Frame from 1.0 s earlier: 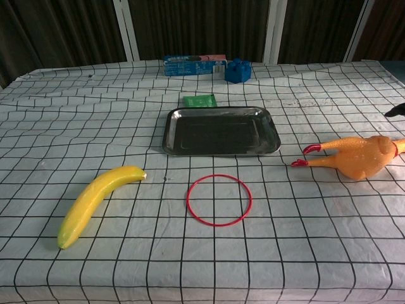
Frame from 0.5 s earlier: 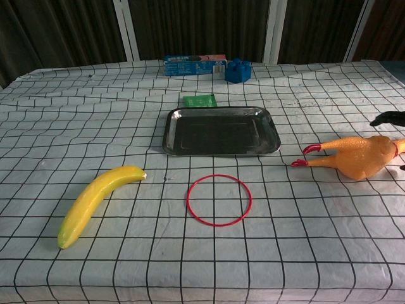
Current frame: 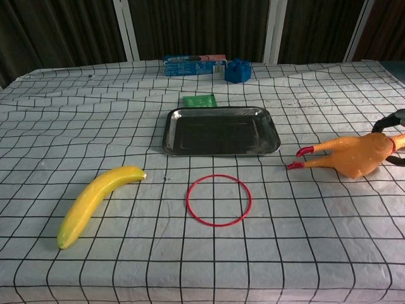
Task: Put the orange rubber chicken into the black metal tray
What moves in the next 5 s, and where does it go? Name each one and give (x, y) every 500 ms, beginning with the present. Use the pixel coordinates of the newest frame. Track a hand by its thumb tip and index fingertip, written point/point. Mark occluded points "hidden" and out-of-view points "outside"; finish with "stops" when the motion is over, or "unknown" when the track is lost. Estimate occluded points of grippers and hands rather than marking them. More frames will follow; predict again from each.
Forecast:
orange rubber chicken: (366, 153) (339, 138) (281, 95) (220, 69) (169, 69) (127, 76) (115, 71) (115, 75) (116, 72) (126, 75) (128, 72)
left robot hand: outside outside outside outside (46, 108)/(50, 29) (78, 104)/(77, 30) (94, 105)/(88, 39) (106, 103)/(89, 55) (109, 99)/(84, 49) (103, 112)/(94, 46) (104, 106)/(94, 40)
right robot hand: (386, 158)/(373, 132) (368, 139)/(357, 118) (314, 102)/(306, 69) (257, 77)/(248, 43) (208, 75)/(201, 43) (166, 84)/(163, 51) (154, 81)/(148, 49) (155, 84)/(150, 52) (157, 81)/(152, 49) (165, 78)/(159, 49) (167, 77)/(163, 49)

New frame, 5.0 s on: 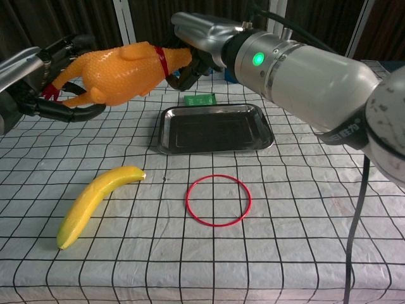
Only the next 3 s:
orange rubber chicken: (128, 72) (134, 71) (143, 75) (192, 69) (222, 90) (225, 112) (231, 115)
left robot hand: (104, 106)/(94, 40) (113, 99)/(90, 51) (98, 108)/(99, 57) (84, 119)/(80, 51) outside outside outside
right robot hand: (167, 77)/(163, 49) (170, 82)/(167, 51) (181, 81)/(175, 50) (223, 77)/(219, 50) (245, 99)/(242, 75) (242, 126)/(235, 92) (247, 132)/(232, 86)

